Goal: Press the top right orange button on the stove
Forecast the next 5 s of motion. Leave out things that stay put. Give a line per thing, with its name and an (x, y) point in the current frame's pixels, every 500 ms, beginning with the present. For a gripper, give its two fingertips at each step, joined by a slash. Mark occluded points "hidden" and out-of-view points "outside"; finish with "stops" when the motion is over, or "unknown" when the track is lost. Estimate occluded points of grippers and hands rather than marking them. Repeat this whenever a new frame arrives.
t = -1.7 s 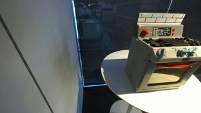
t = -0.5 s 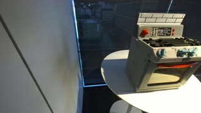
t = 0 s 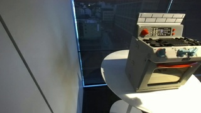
robot gripper: outside outside (193, 23)/(200, 28) (191, 23)/(200, 28) (187, 23)/(200, 27) (182, 25)/(200, 27) (179, 26)/(198, 28) (178, 26)/(196, 29) (178, 27)/(197, 30) (179, 29)/(198, 32) (179, 30)/(198, 33)

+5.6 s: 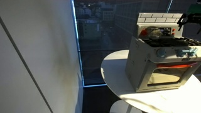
robot gripper: (179, 30)/(198, 34) (177, 31)/(196, 34) (176, 31)/(194, 34) (176, 30)/(193, 34) (175, 30)/(193, 34) (175, 31)/(193, 34) (175, 31)/(192, 35) (174, 32)/(192, 35) (174, 32)/(192, 35) (174, 32)/(192, 35) (175, 30)/(192, 33)

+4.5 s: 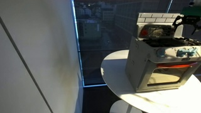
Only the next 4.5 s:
robot gripper: (174, 32)/(192, 35) (175, 30)/(192, 33) (175, 29)/(193, 32) (175, 29)/(193, 32) (178, 29)/(197, 31) (185, 28)/(200, 30) (194, 25)/(200, 28) outside outside outside

